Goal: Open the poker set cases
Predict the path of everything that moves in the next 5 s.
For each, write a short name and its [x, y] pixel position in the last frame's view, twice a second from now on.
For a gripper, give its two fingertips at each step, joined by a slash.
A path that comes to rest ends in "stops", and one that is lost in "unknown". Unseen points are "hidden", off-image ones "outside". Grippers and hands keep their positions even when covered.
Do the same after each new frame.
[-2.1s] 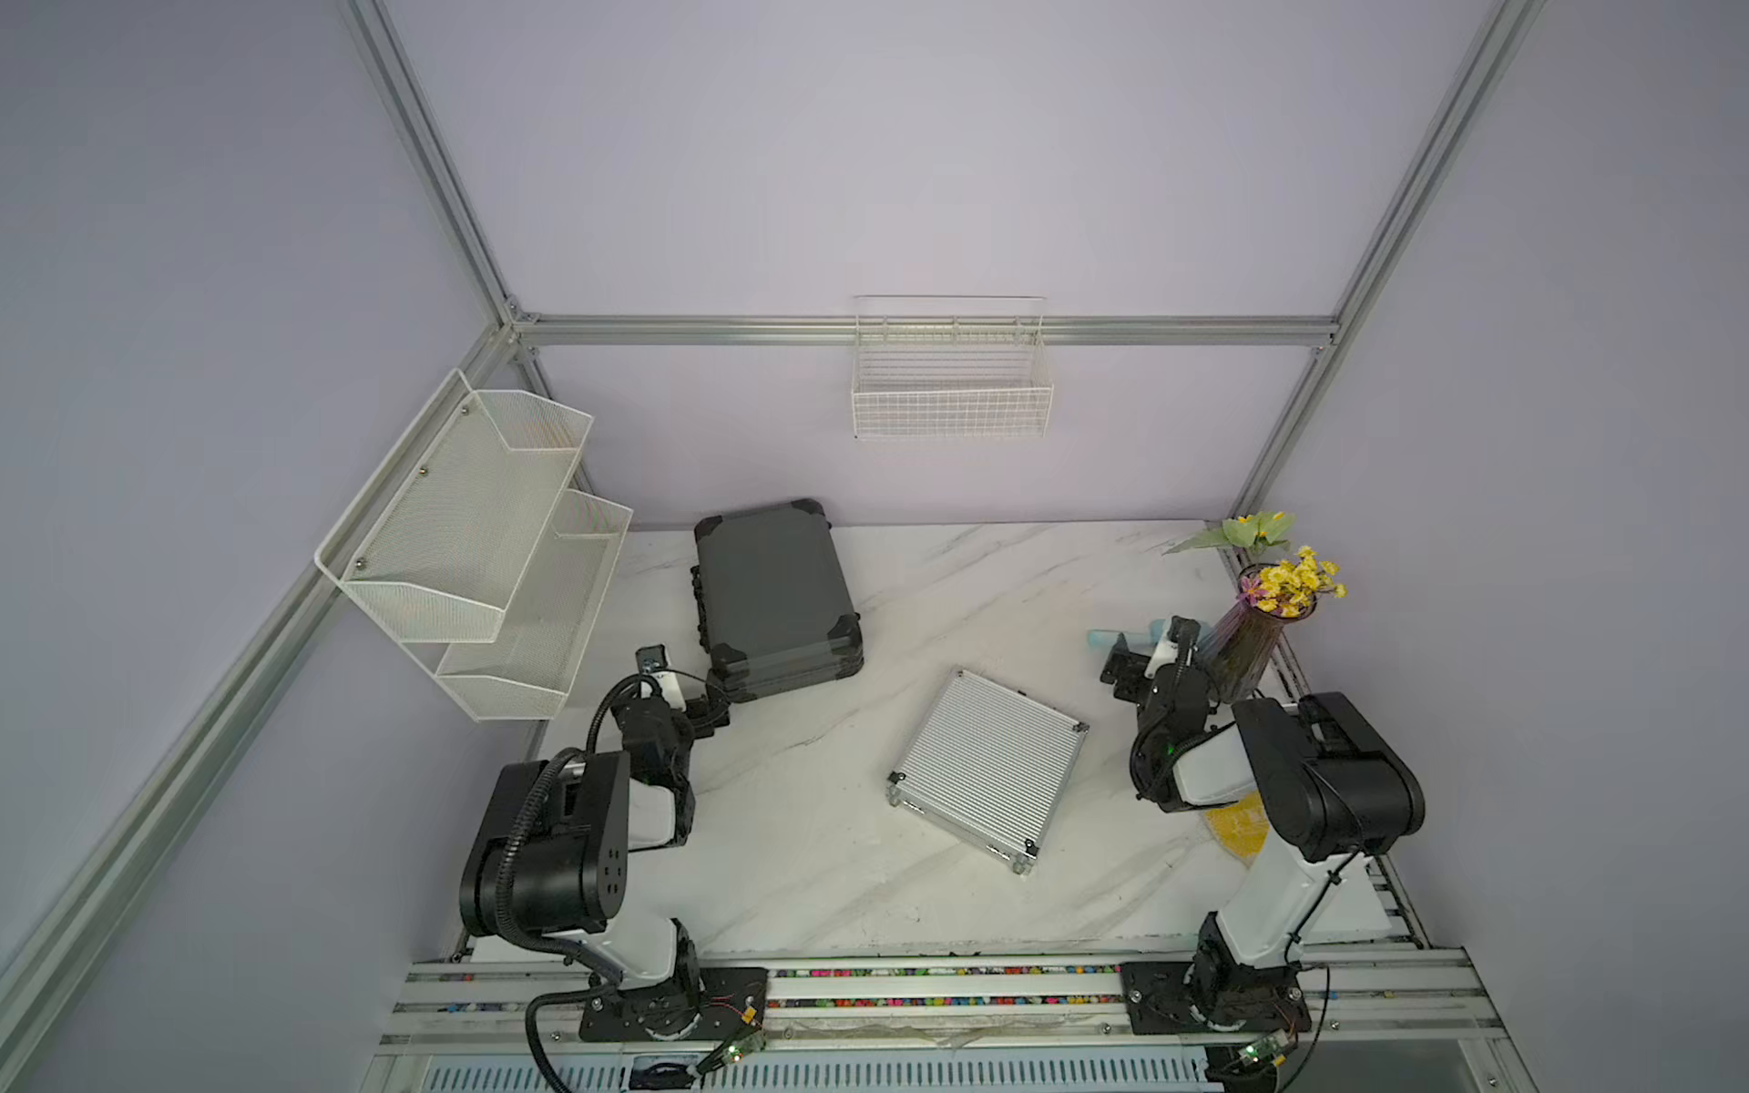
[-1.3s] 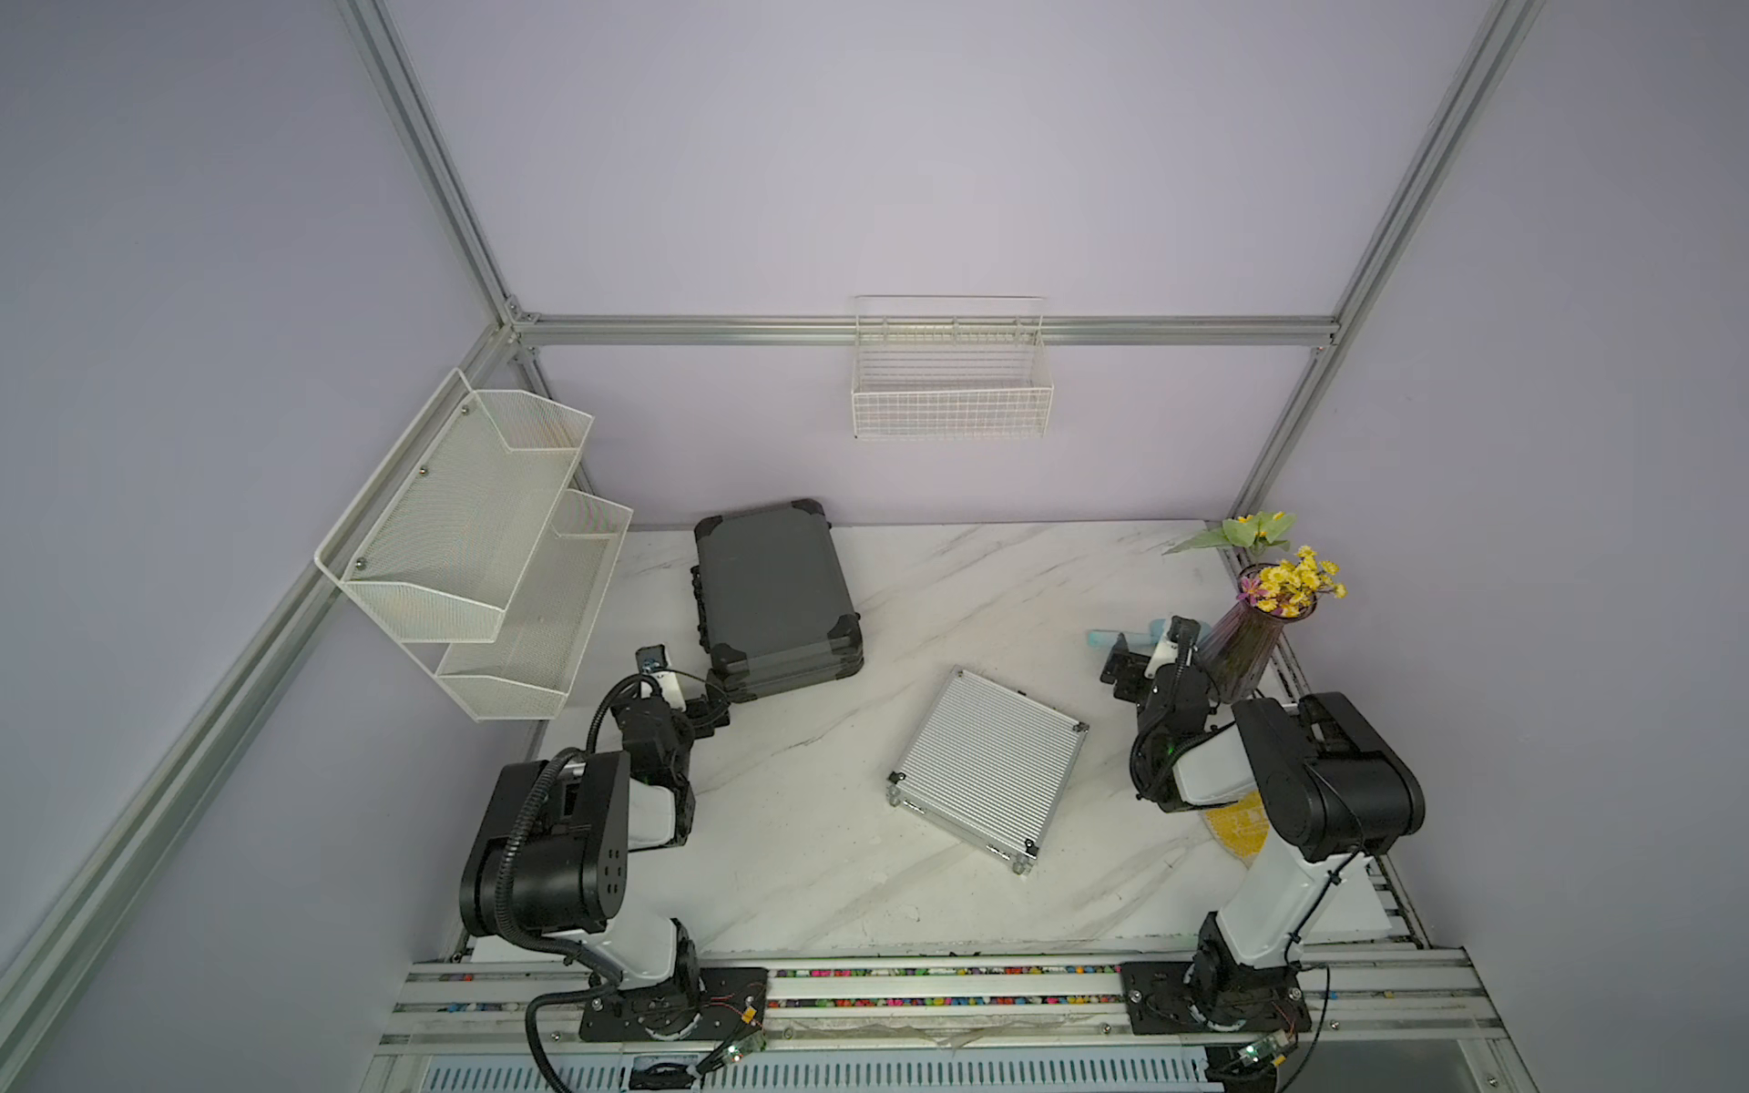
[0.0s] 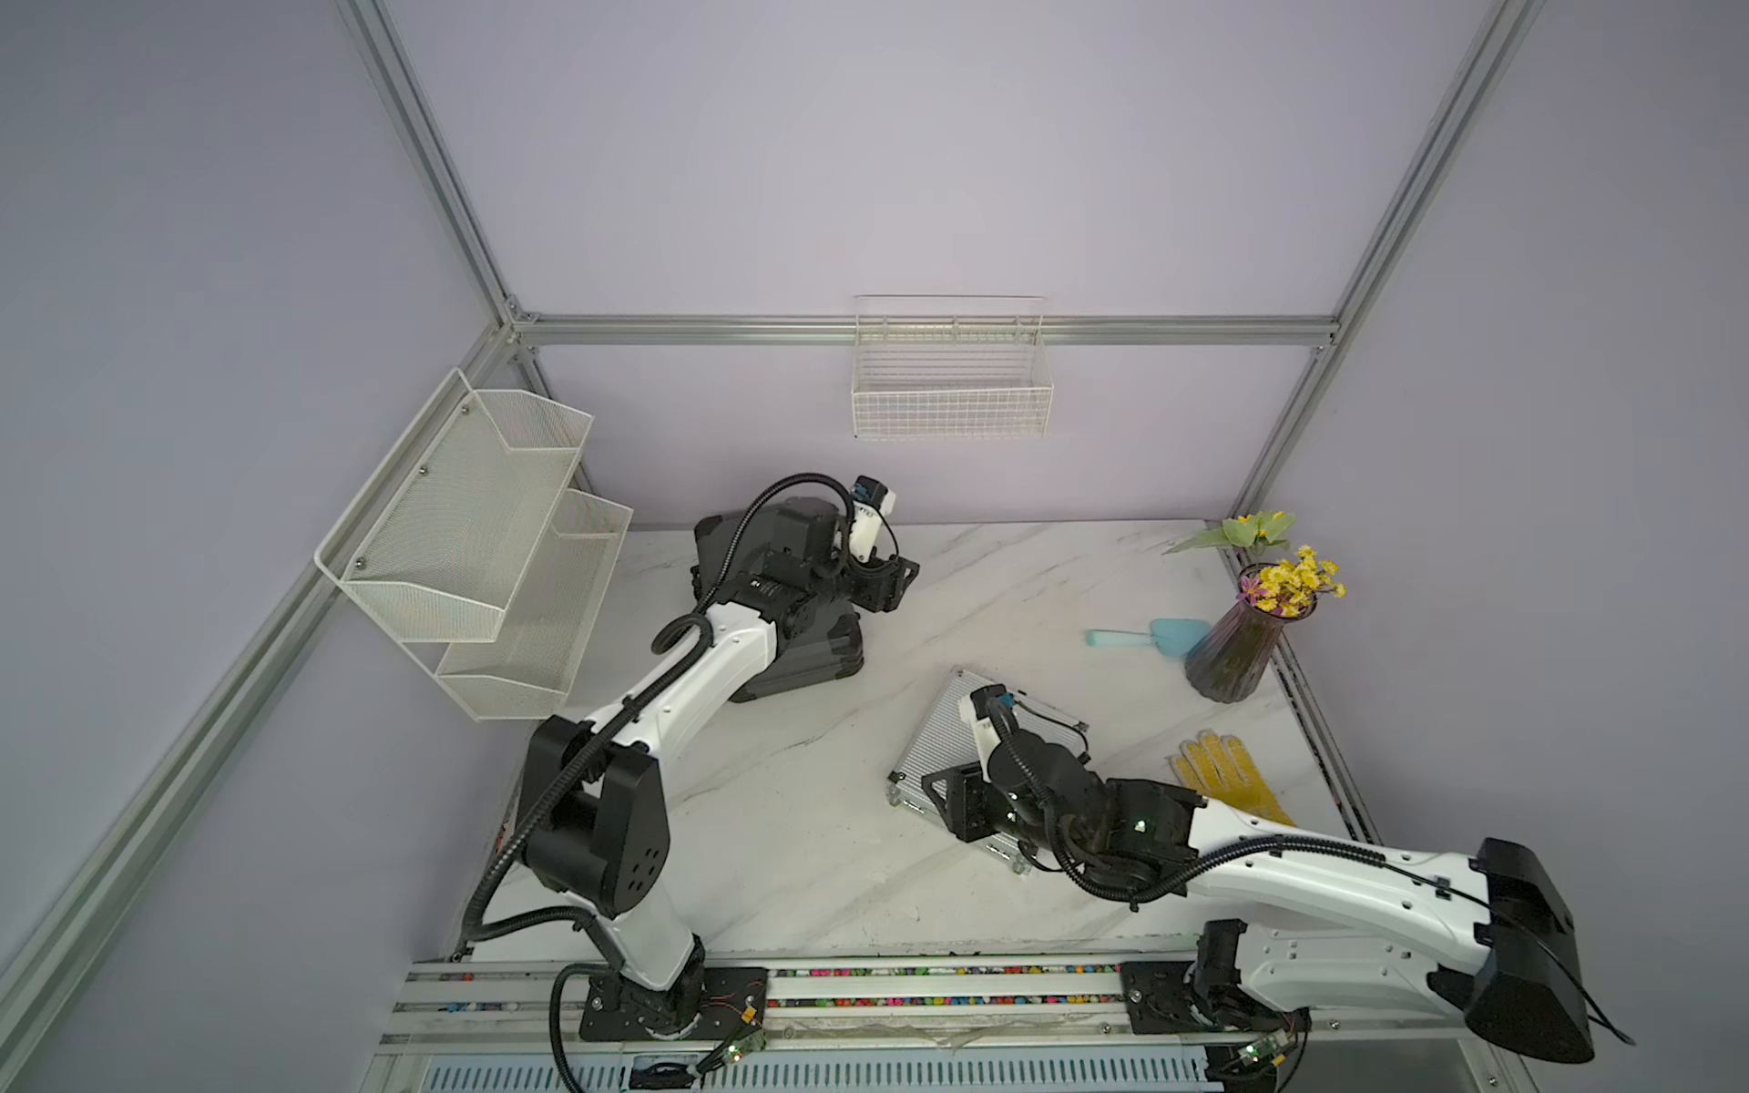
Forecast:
silver aluminium poker case: [987, 765] [987, 765] [987, 766] [988, 767] [991, 766] [1004, 754] [1017, 737] [1016, 720] stops
robot's left gripper: [877, 550]/[917, 568] [949, 593]/[978, 608] [990, 635]/[1013, 646] [990, 659]/[1015, 669] [986, 661]/[1011, 671] [985, 657]/[1010, 666] [965, 656]/[992, 664] [923, 667]/[952, 674] [925, 655]/[959, 663] [990, 575]/[1016, 583] [993, 611]/[1016, 616]
robot's right gripper: [924, 779]/[949, 774] [931, 843]/[933, 842] [953, 851]/[955, 851] [976, 853]/[979, 852] [982, 845]/[984, 845] [1020, 833]/[1023, 833] [1061, 807]/[1063, 808] [1085, 752]/[1087, 753] [1099, 655]/[1128, 665] [1016, 748]/[1020, 749] [989, 808]/[991, 808]

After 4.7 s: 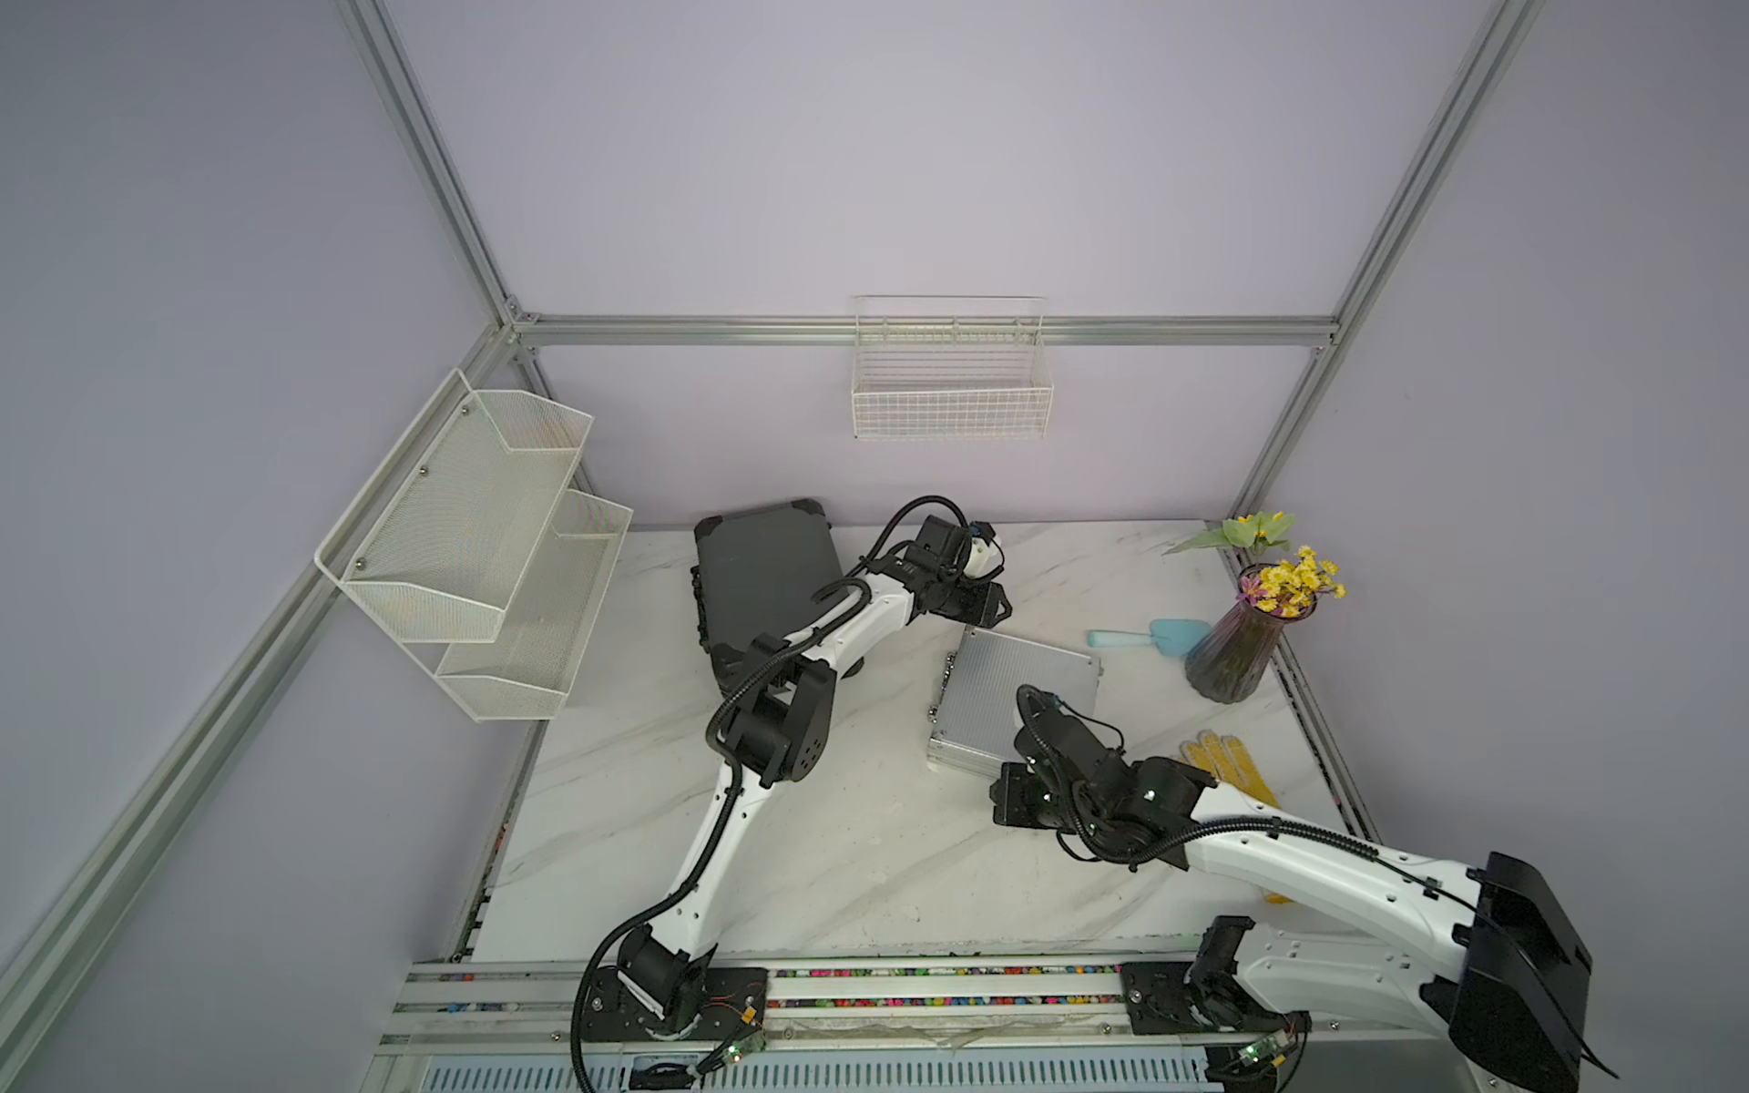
robot's left gripper: [989, 603]/[1013, 609] [996, 612]/[1019, 618] [997, 622]/[1020, 628] [974, 631]/[998, 635] [932, 672]/[959, 673] [906, 692]/[935, 692] [898, 708]/[927, 708] [915, 707]/[948, 709] [924, 688]/[957, 687] [935, 709]/[960, 706] [928, 686]/[952, 681]
robot's right gripper: [992, 791]/[994, 791] [993, 811]/[995, 811] [1041, 790]/[1043, 791] [1080, 770]/[1082, 771] [1087, 726]/[1089, 727] [1068, 711]/[1069, 711] [1065, 688]/[1066, 689] [1090, 635]/[1117, 649] [1094, 684]/[1125, 702] [1075, 701]/[1095, 715] [1056, 691]/[1071, 703]

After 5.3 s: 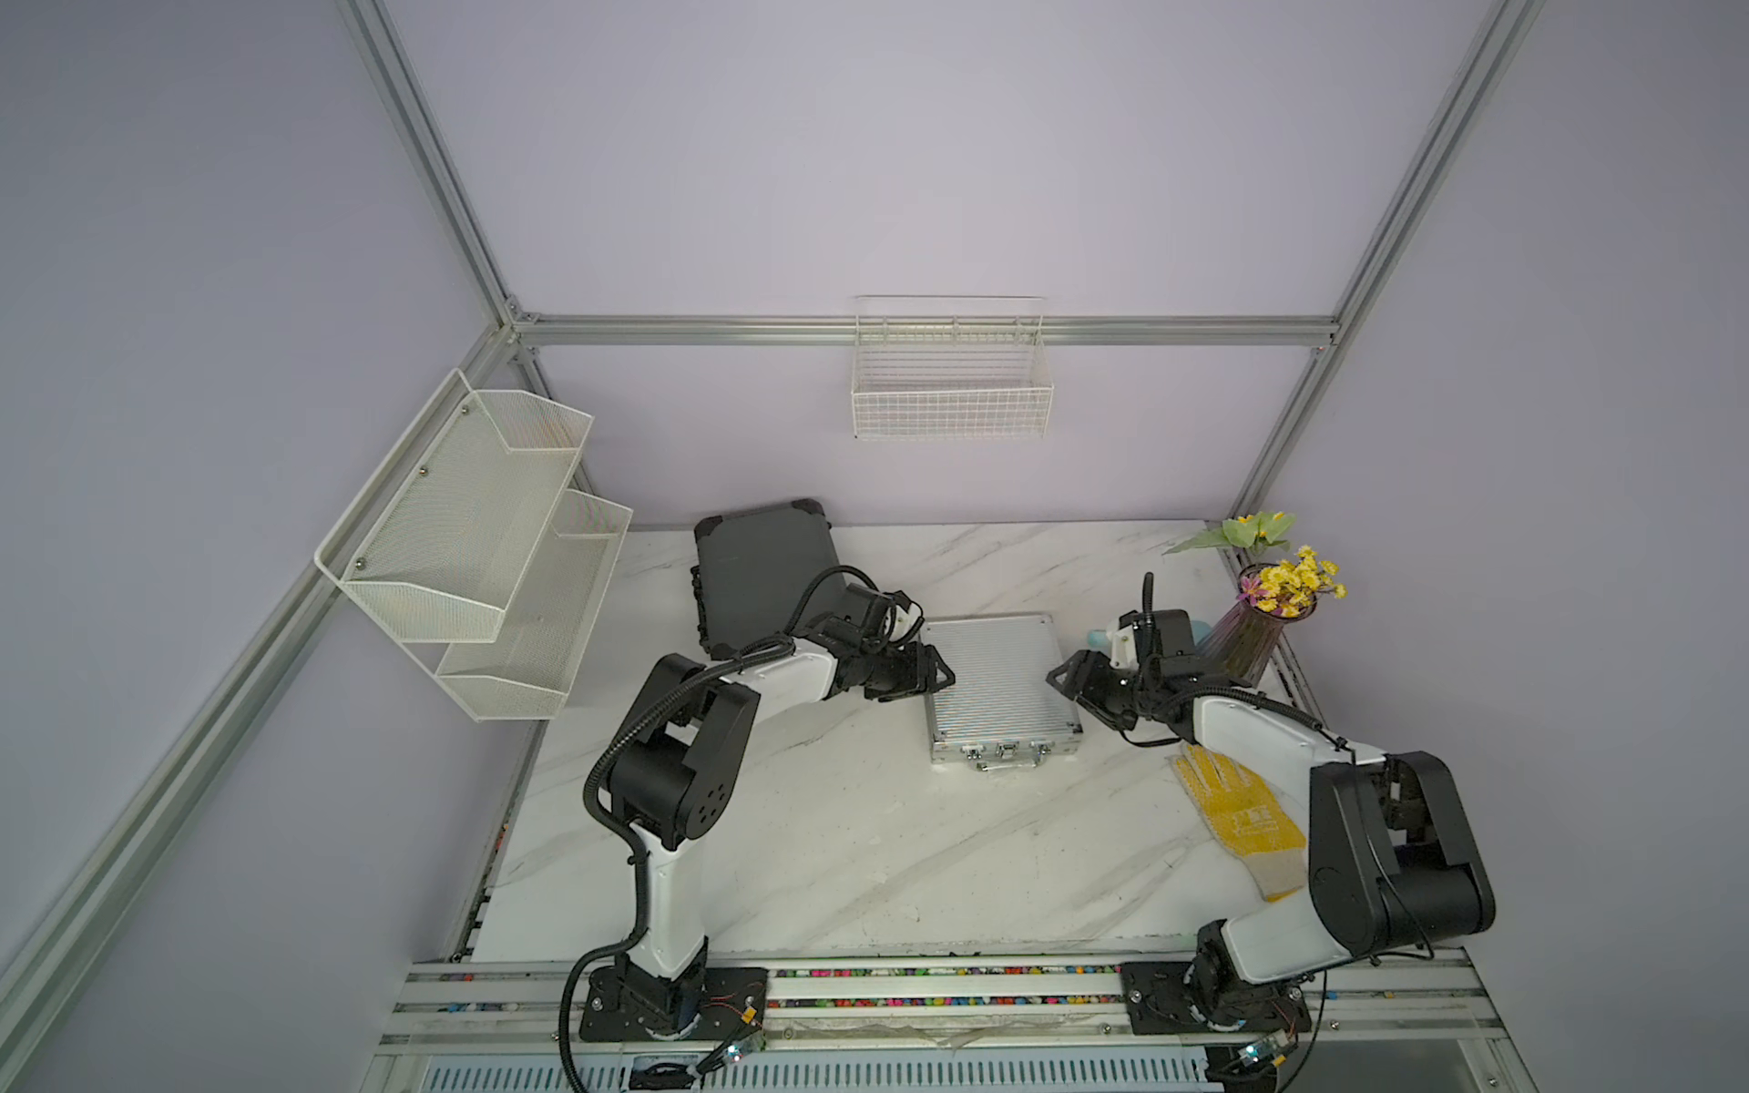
robot's left gripper: [924, 684]/[954, 678] [916, 658]/[948, 654] [918, 706]/[951, 700] [918, 720]/[950, 712] stops
robot's right gripper: [1049, 677]/[1077, 697] [1067, 683]/[1101, 704] [1025, 754]/[1055, 769] [1015, 747]/[1047, 760] [1009, 752]/[1034, 762] [1009, 769]/[1026, 779] [1006, 767]/[1020, 777] [1017, 746]/[1044, 760] [1010, 746]/[1035, 756] [1011, 759]/[1028, 768] [1008, 763]/[1019, 771]

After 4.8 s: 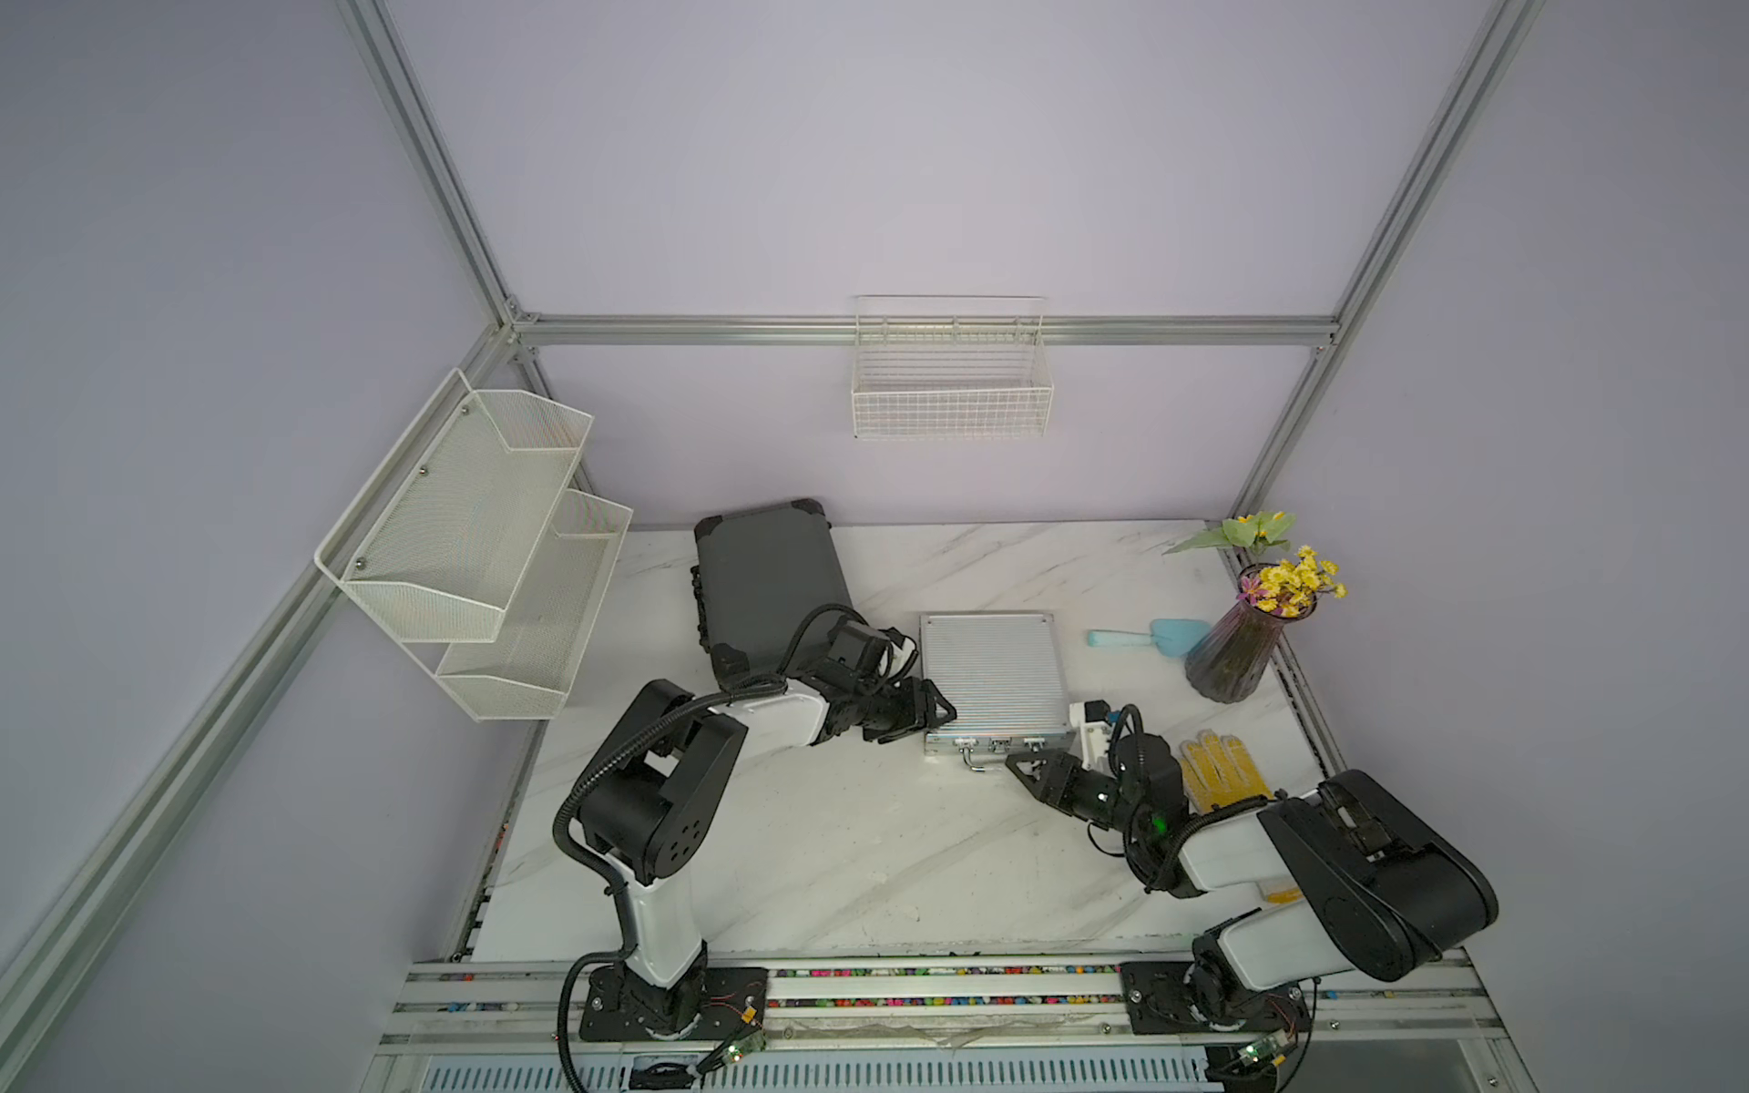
robot's left gripper: [925, 725]/[955, 715] [926, 724]/[955, 714] [927, 723]/[956, 713] [928, 724]/[957, 714] [929, 725]/[957, 714] [918, 726]/[950, 719] [957, 674]/[994, 710] [1011, 734]/[1027, 795] [1022, 737]/[1031, 795] [1014, 736]/[1023, 789] [1021, 714]/[1034, 768]
robot's right gripper: [1007, 763]/[1020, 770] [1008, 764]/[1018, 772] [1008, 762]/[1015, 772] [1011, 759]/[1015, 770] [1014, 755]/[1016, 762] [1023, 751]/[1024, 758] [1034, 767]/[1035, 775] [1036, 760]/[1037, 768] stops

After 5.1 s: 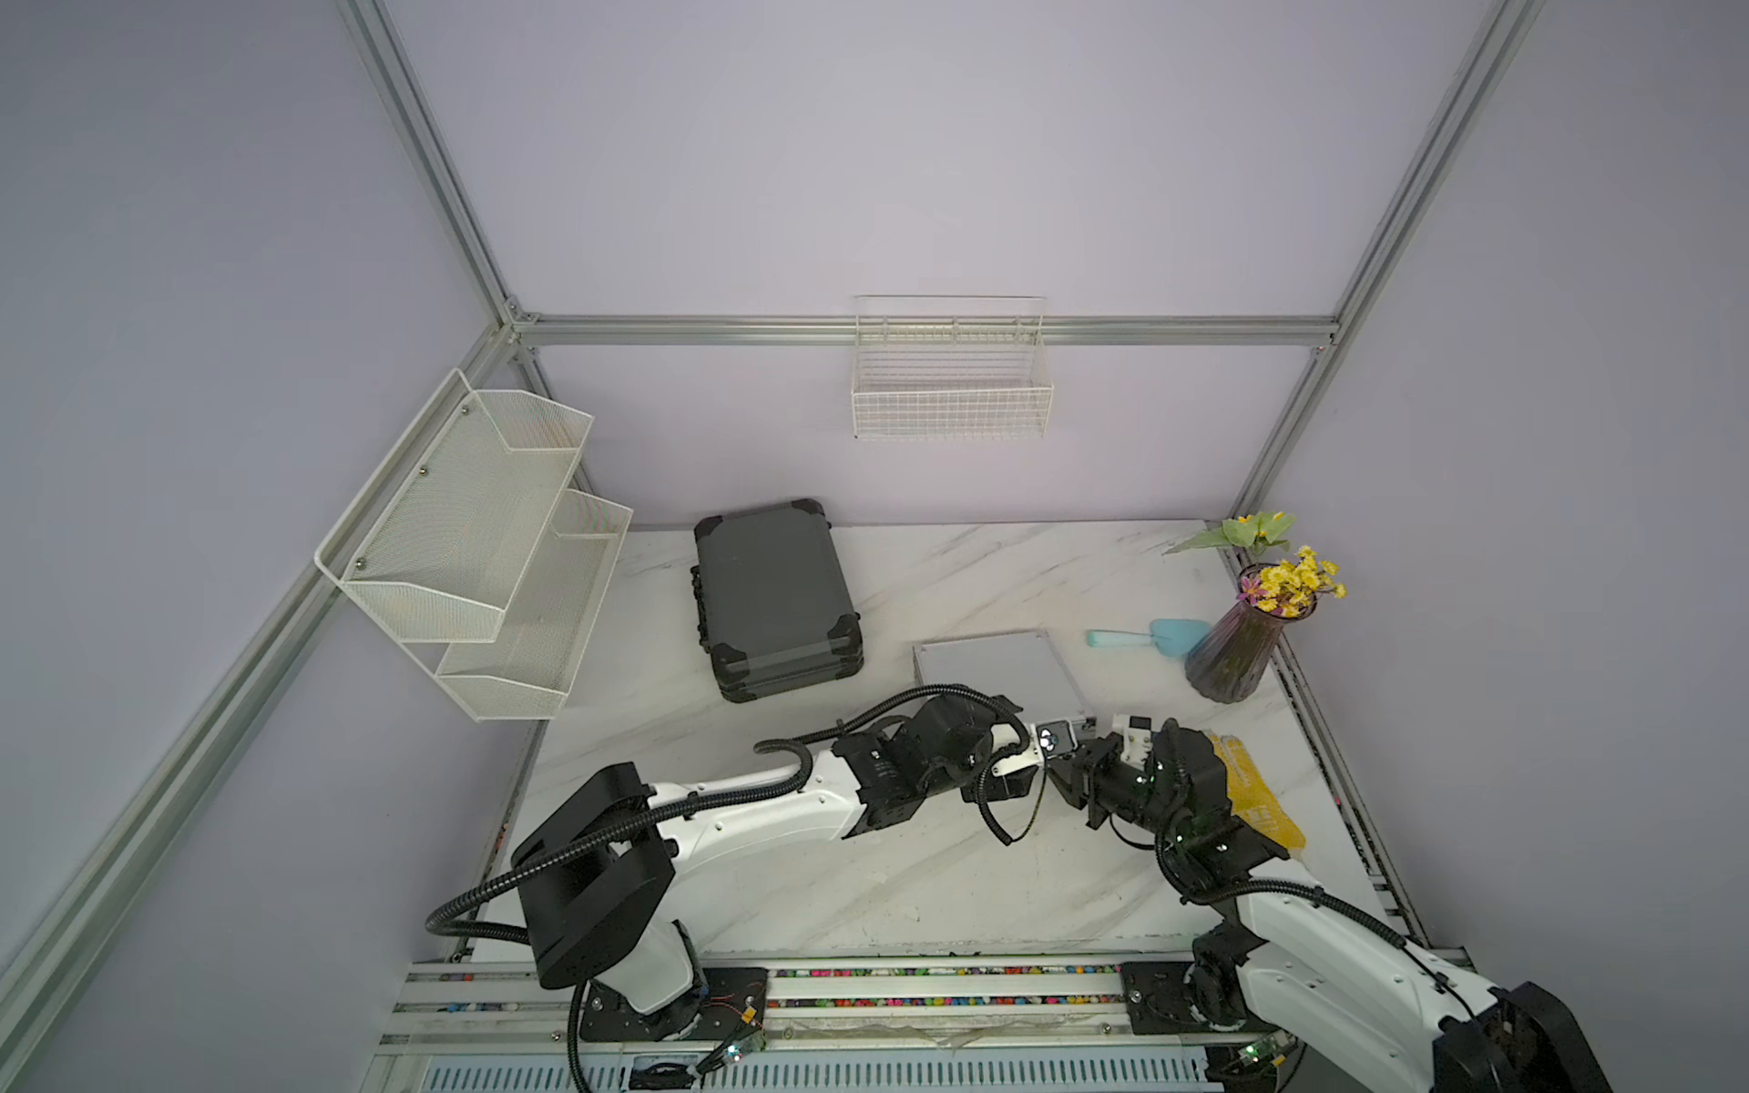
robot's left gripper: [1020, 710]/[1033, 764] [1020, 713]/[1033, 765] [1021, 724]/[1031, 778] [1022, 729]/[1031, 778] [1021, 732]/[1030, 779] [1022, 745]/[1029, 794] [1022, 742]/[1029, 790] [1023, 753]/[1028, 788] [1026, 770]/[1029, 796] [1024, 781]/[1026, 804] [1029, 747]/[1038, 804]

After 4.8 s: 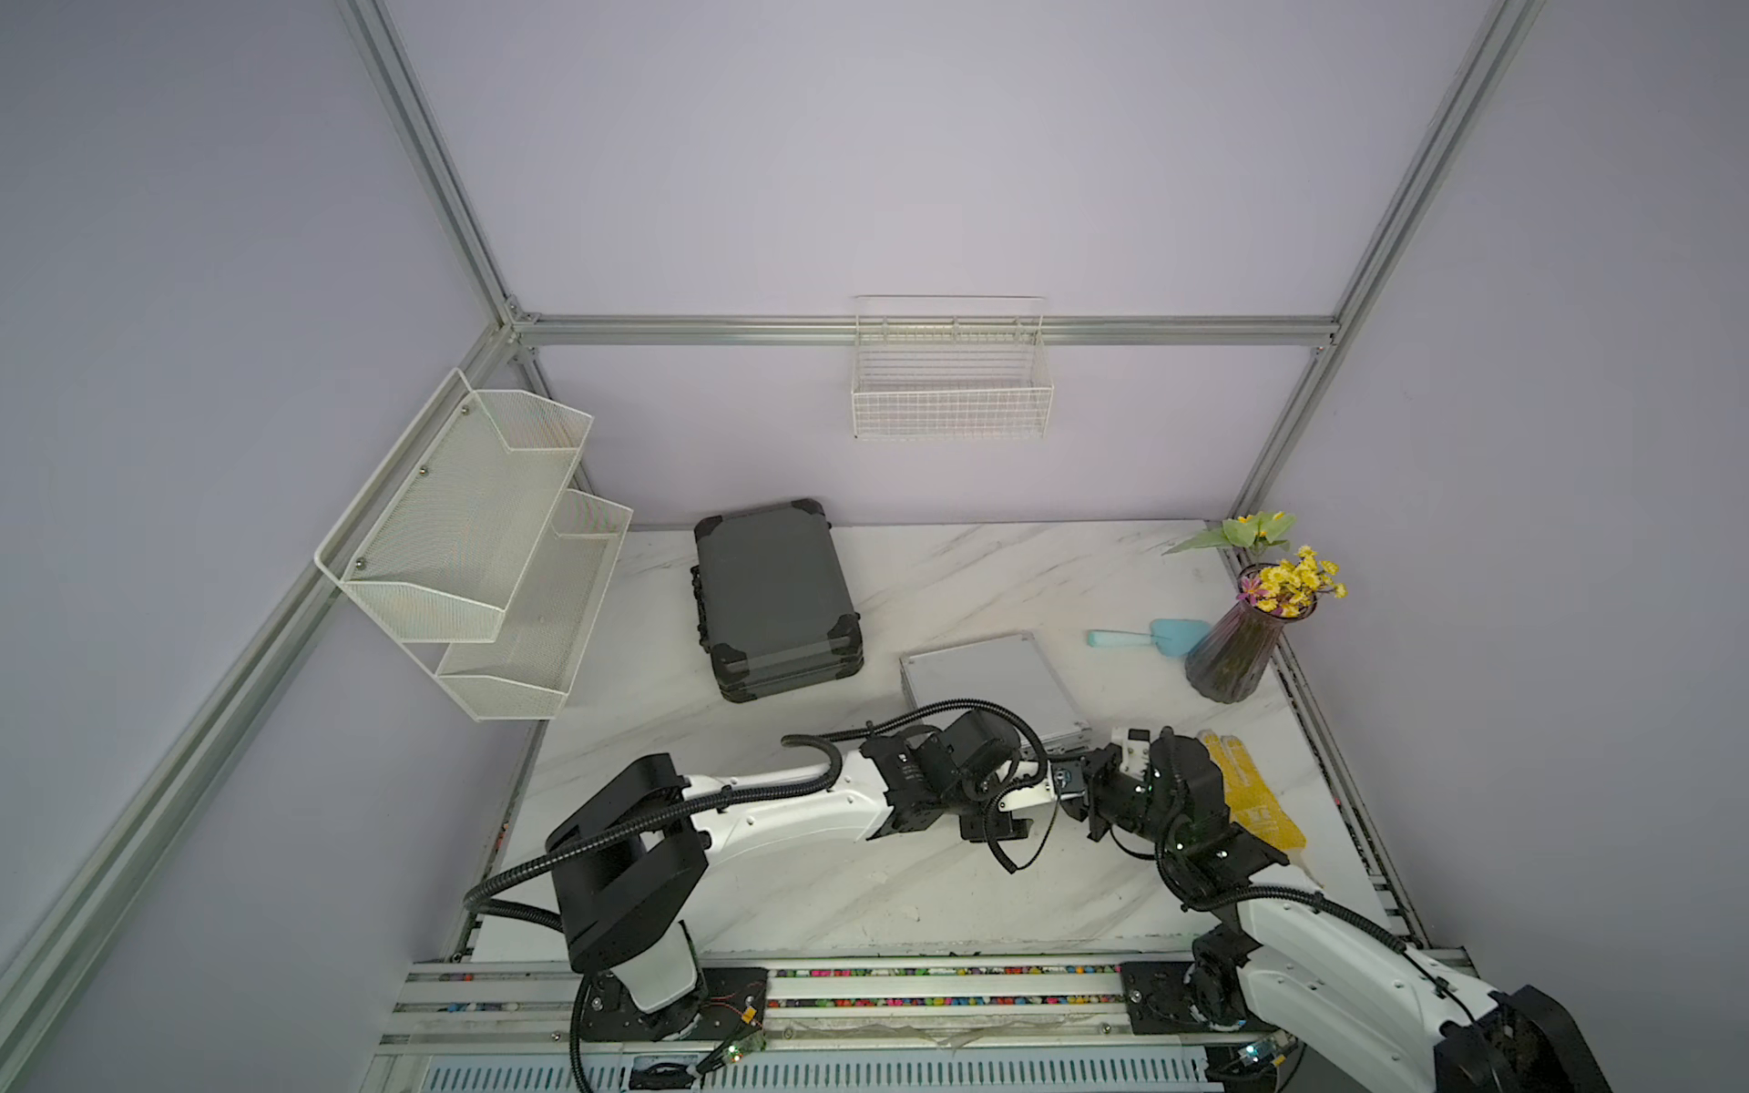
robot's left gripper: [1022, 766]/[1028, 819] [995, 708]/[1018, 761] [921, 688]/[964, 711] [908, 710]/[950, 720] [917, 708]/[955, 717] [917, 706]/[955, 715] [926, 695]/[963, 705] [930, 674]/[966, 682] [914, 690]/[955, 697] [932, 725]/[971, 724] [943, 741]/[980, 739]
robot's right gripper: [1036, 760]/[1037, 769] [1037, 772]/[1038, 780] [1040, 790]/[1041, 799] [1038, 790]/[1039, 798] [1036, 767]/[1040, 793] [1024, 742]/[1031, 776] [1028, 723]/[1043, 767] [1033, 683]/[1059, 720] [1076, 684]/[1112, 718] [1065, 723]/[1098, 756] [1067, 727]/[1094, 760]

